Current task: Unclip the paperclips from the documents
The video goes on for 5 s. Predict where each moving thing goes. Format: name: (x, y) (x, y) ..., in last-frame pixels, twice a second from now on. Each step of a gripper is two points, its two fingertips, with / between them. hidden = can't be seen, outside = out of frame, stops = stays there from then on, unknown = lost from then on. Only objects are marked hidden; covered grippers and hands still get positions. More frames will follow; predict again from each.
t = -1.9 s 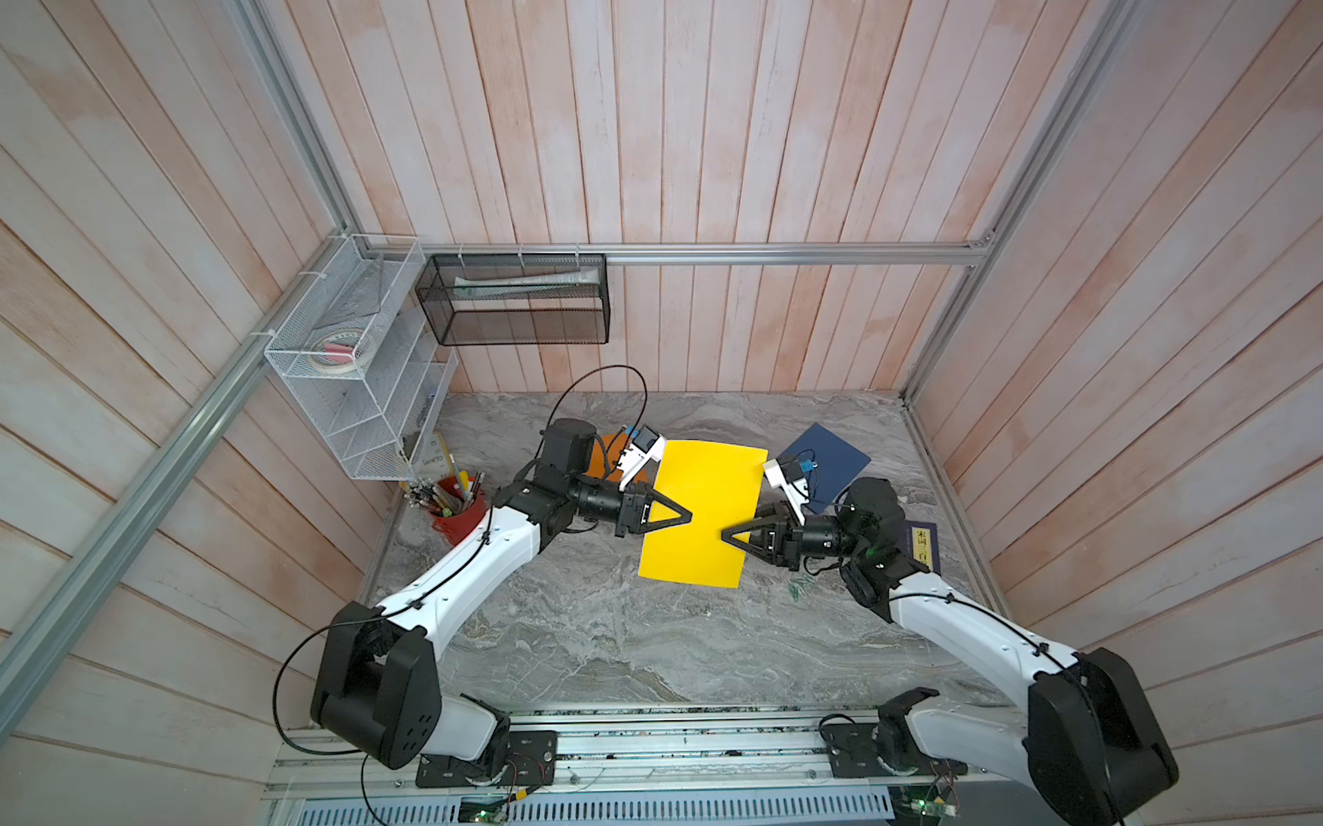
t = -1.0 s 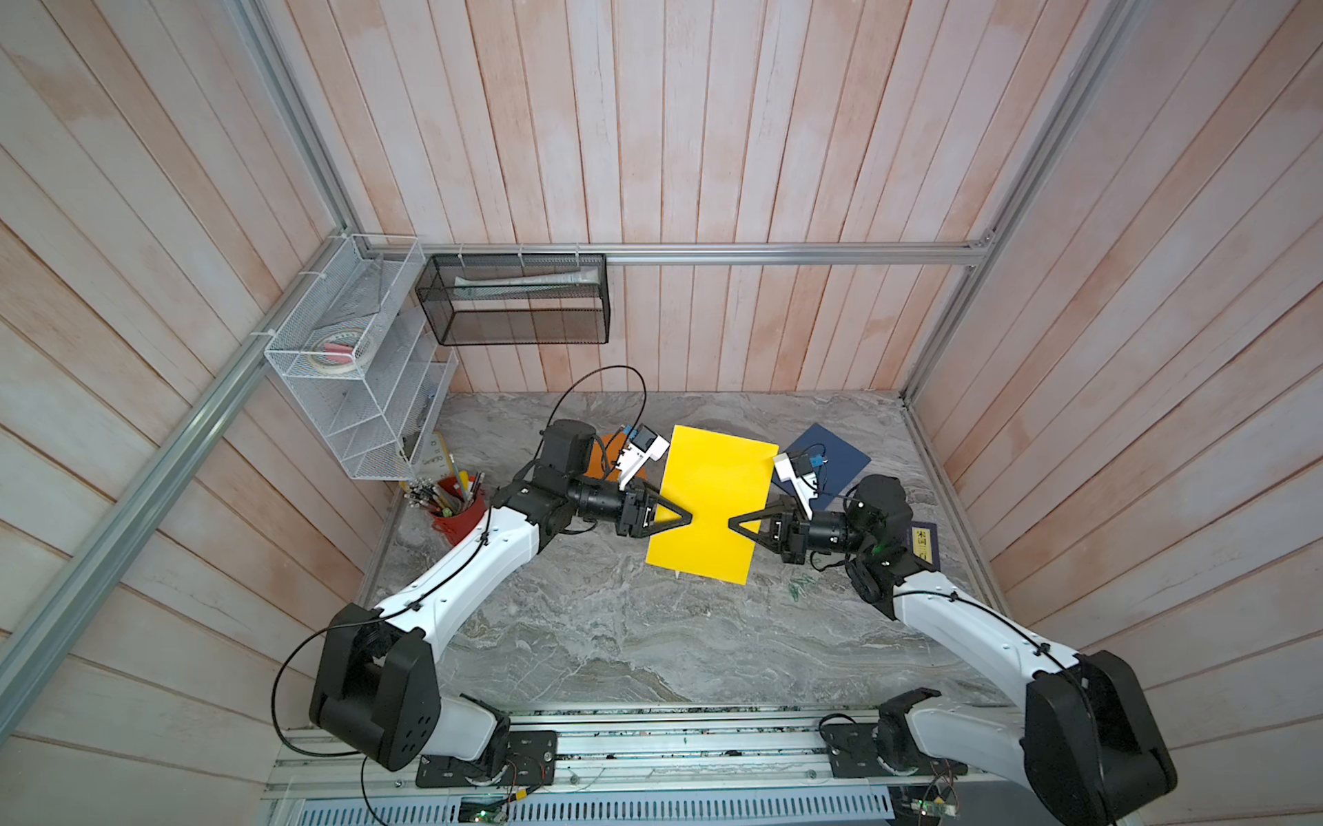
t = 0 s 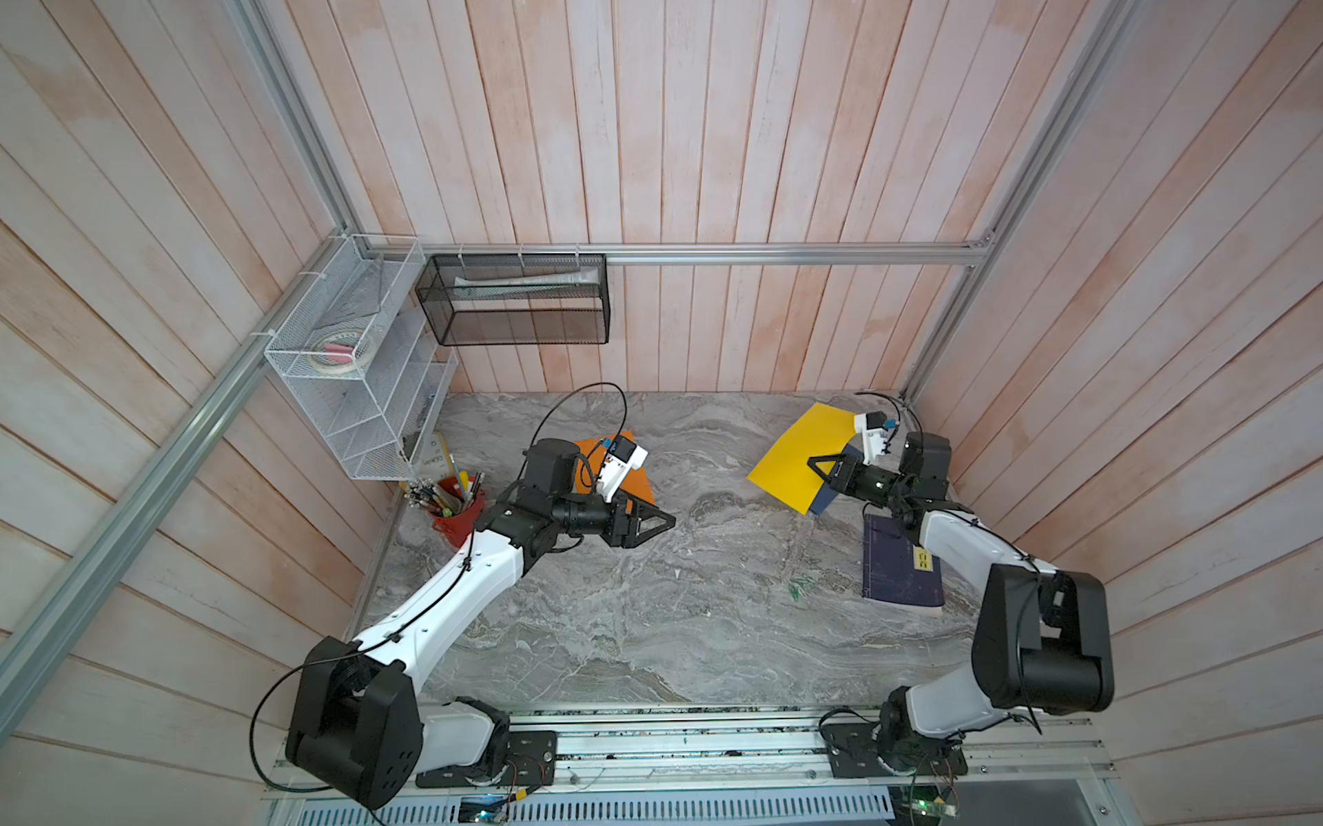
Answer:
yellow paper sheet: (804, 456) (821, 456) (821, 464) (822, 473) stops
orange paper sheet: (612, 475) (612, 475) (612, 475) (612, 475) (612, 475) (612, 475) (612, 475) (613, 478) (629, 507) (663, 557) (682, 592)
robot's left gripper: (658, 510)/(673, 522) (650, 509)/(671, 521) (644, 504)/(666, 514) (630, 491)/(655, 498) (619, 483)/(647, 485) (613, 478)/(638, 477) (606, 475)/(630, 475) (606, 489)/(630, 491) (617, 514)/(638, 517) (660, 567)/(682, 574) (674, 609)/(704, 618)
robot's right gripper: (809, 461)/(810, 461) (826, 456)/(826, 457) (831, 481)/(834, 485) (837, 484)/(850, 495) (848, 469)/(869, 482) (827, 470)/(848, 481) (777, 476)/(797, 483) (769, 482)/(789, 489) (768, 489)/(788, 496) (756, 499)/(776, 505) (752, 513)/(772, 520)

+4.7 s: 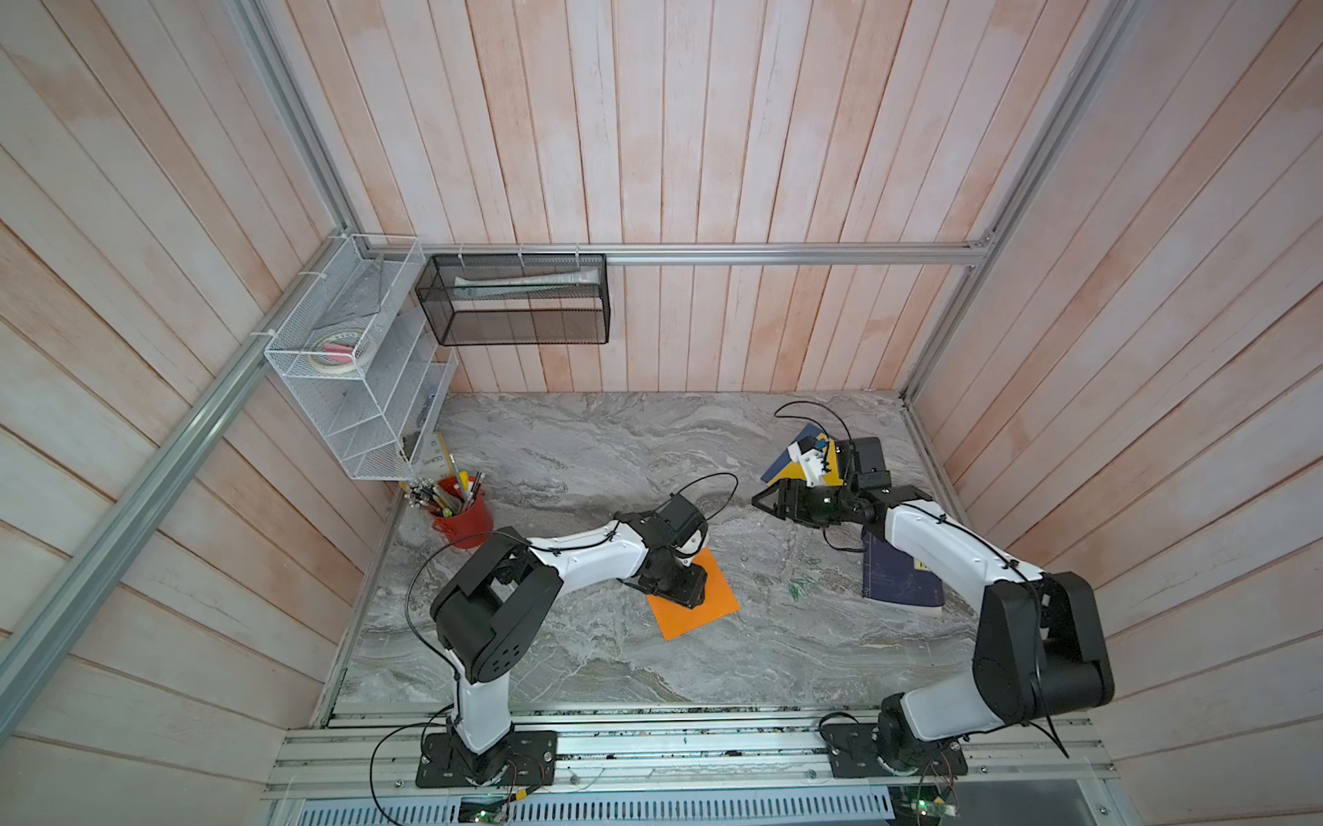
robot's left gripper: (679, 595)/(701, 603) (679, 598)/(708, 607) (634, 585)/(665, 584) (630, 588)/(660, 587) (641, 581)/(669, 580) stops
robot's right gripper: (753, 501)/(773, 507) (745, 522)/(766, 528) (721, 550)/(741, 554) (713, 561)/(733, 565) (713, 573)/(732, 576) (709, 585)/(725, 587) (705, 585)/(723, 587) (704, 583)/(724, 586) (708, 577)/(729, 579) (700, 583)/(720, 585) (692, 582)/(713, 586)

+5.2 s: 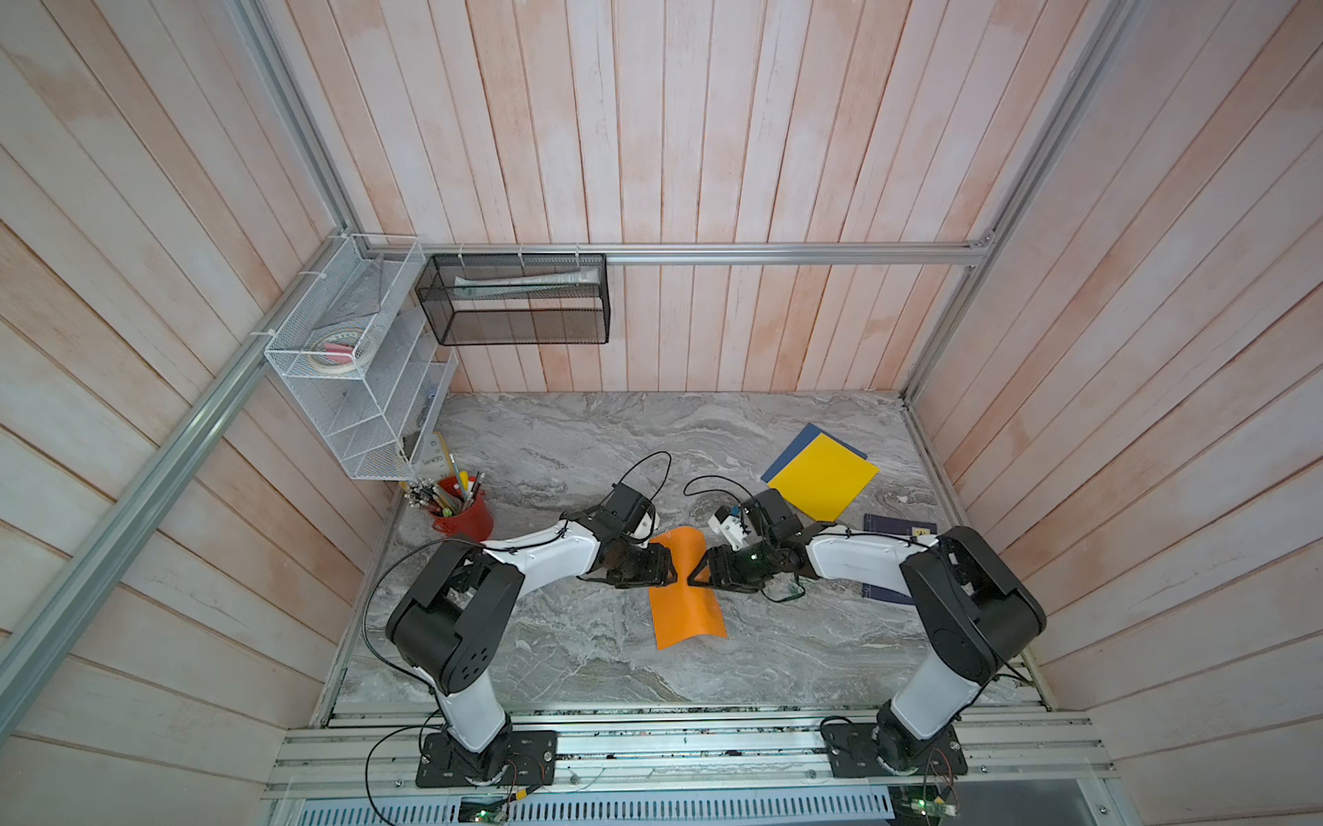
orange paper sheet: (682, 586) (682, 589) (682, 589) (688, 583) (702, 560) (698, 557) (691, 560) stops
small paperclip: (674, 531) (674, 531) (672, 533) (676, 525) (690, 505) (685, 495) (678, 498) stops
robot's left gripper: (650, 581)/(676, 579) (654, 581)/(680, 579) (655, 581)/(680, 580) (648, 563)/(674, 561) (645, 532)/(672, 529) (656, 525)/(680, 520) (664, 521)/(683, 517) (671, 516)/(683, 514) stops
robot's right gripper: (689, 582)/(711, 585) (684, 585)/(704, 588) (689, 586)/(697, 587) (695, 580)/(701, 581) (718, 558)/(722, 559) (714, 551)/(716, 553) (707, 559)/(709, 561) (700, 558)/(703, 560) stops

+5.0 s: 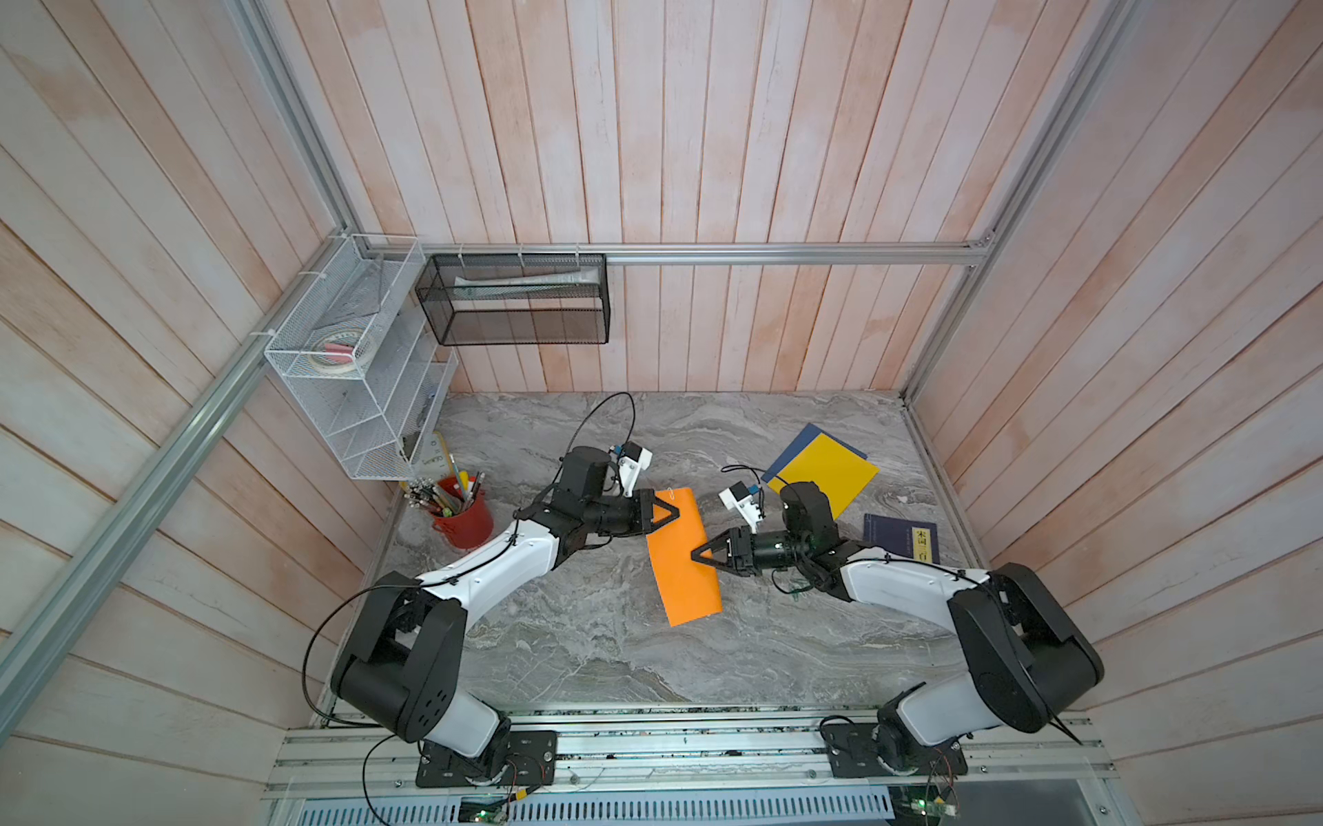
small paperclip: (670, 491) (680, 494) (684, 485) (686, 492) (697, 514) stops
robot's left gripper: (678, 514)/(678, 514) (677, 518)/(677, 518) (680, 510)/(681, 510) (682, 513)/(682, 513) (689, 538)/(689, 538) (694, 546)/(694, 546) stops
robot's right gripper: (692, 555)/(697, 559) (706, 561)/(718, 565) (726, 536)/(739, 535) (729, 521)/(740, 513) (724, 514)/(731, 501) (707, 523)/(708, 509) (704, 522)/(702, 510) (702, 528)/(701, 519) stops

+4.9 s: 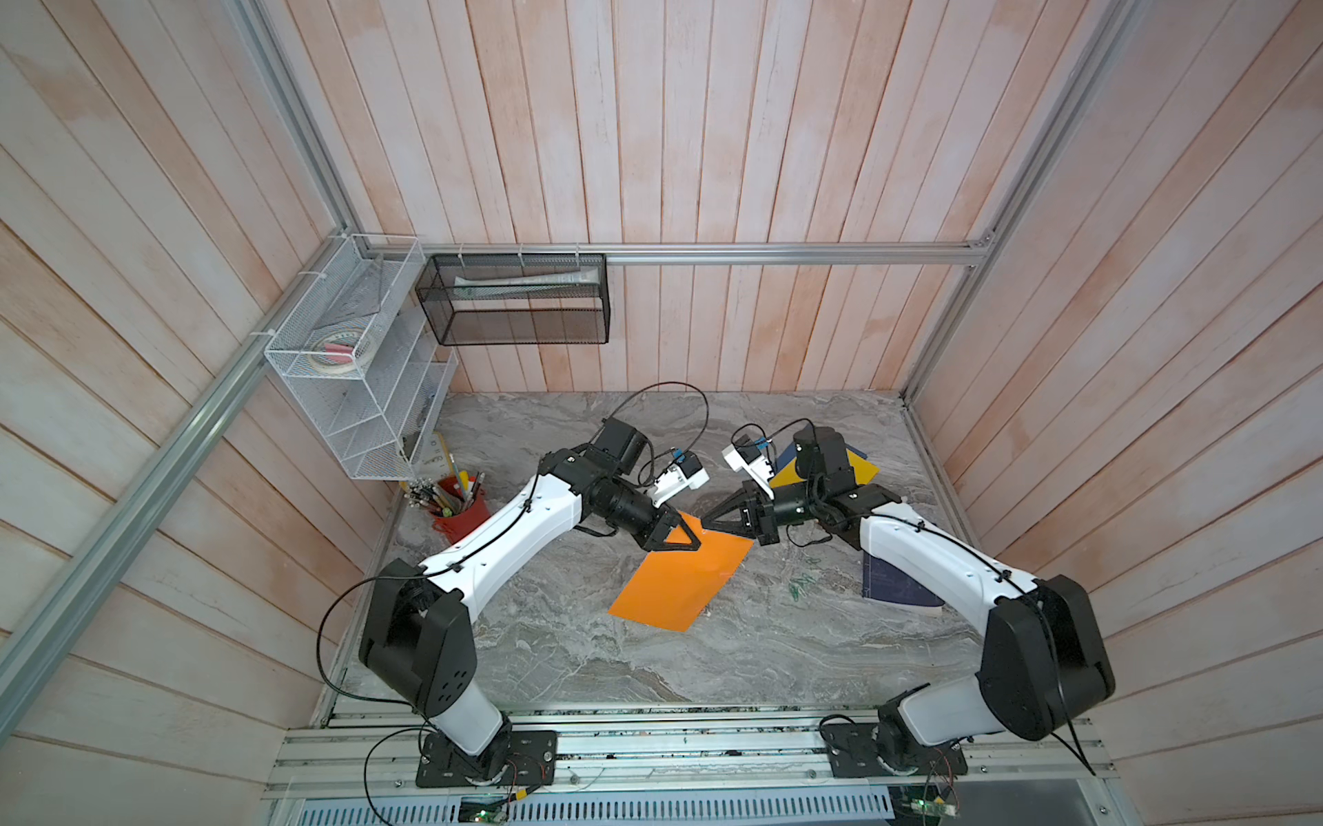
small paperclip: (705, 520) (707, 520) (707, 520) (709, 517) (709, 518) (709, 518) (709, 518) (711, 514) (734, 502) (768, 518) (792, 549)
robot's right gripper: (703, 523)/(703, 522) (704, 522)/(704, 521) (705, 521)/(705, 520) (709, 515)/(709, 514) (709, 520)/(709, 519) (709, 519)/(709, 519) (709, 519)/(709, 518) (713, 514)/(713, 514) (738, 500)/(738, 500) (778, 518)/(778, 518) (794, 549)/(795, 549)

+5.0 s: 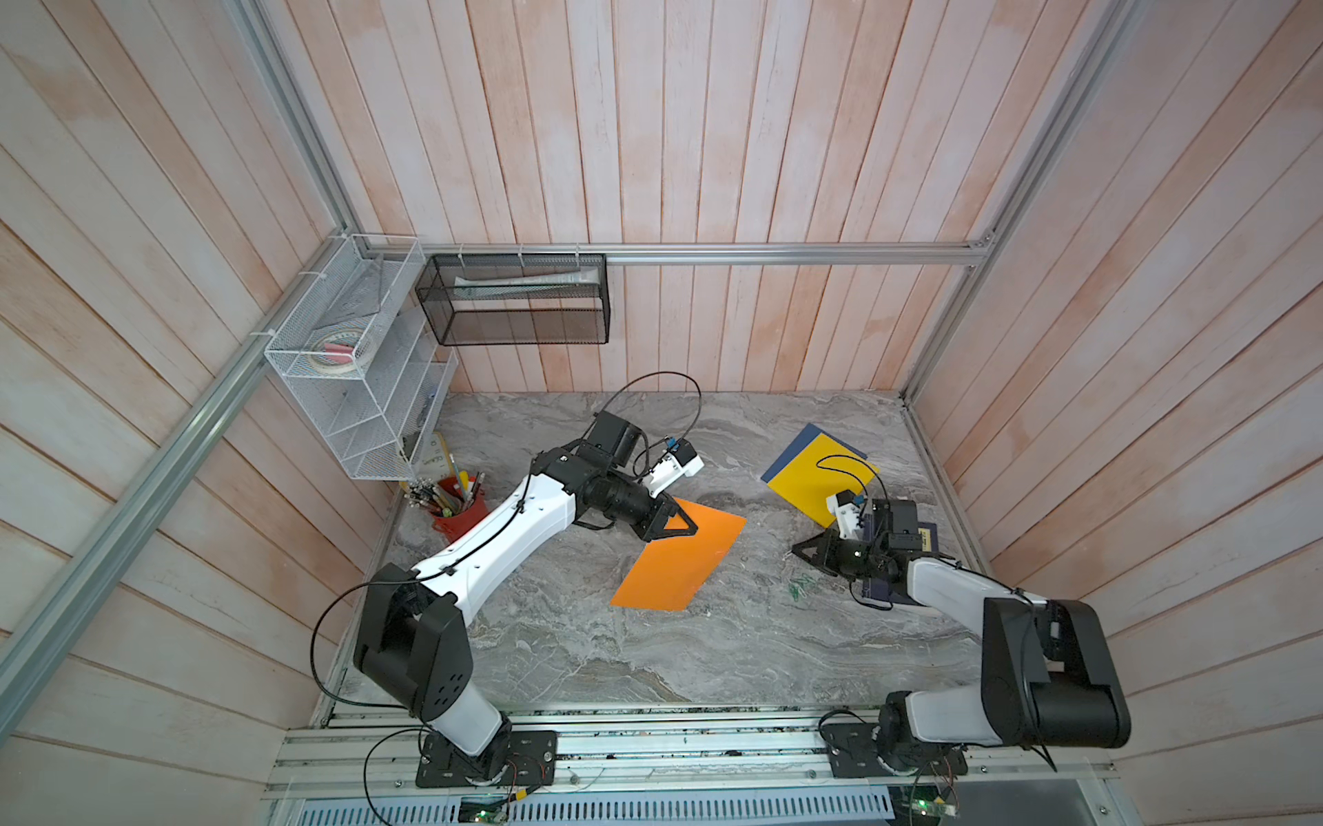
robot's right gripper: (794, 549)/(795, 549) (795, 556)/(795, 556) (795, 556)/(804, 561) (791, 544)/(802, 548) (755, 530)/(767, 526) (742, 530)/(747, 514) (725, 527)/(723, 514) (721, 520)/(721, 520) (723, 511)/(723, 511) (726, 508)/(726, 508) (729, 518)/(726, 510)

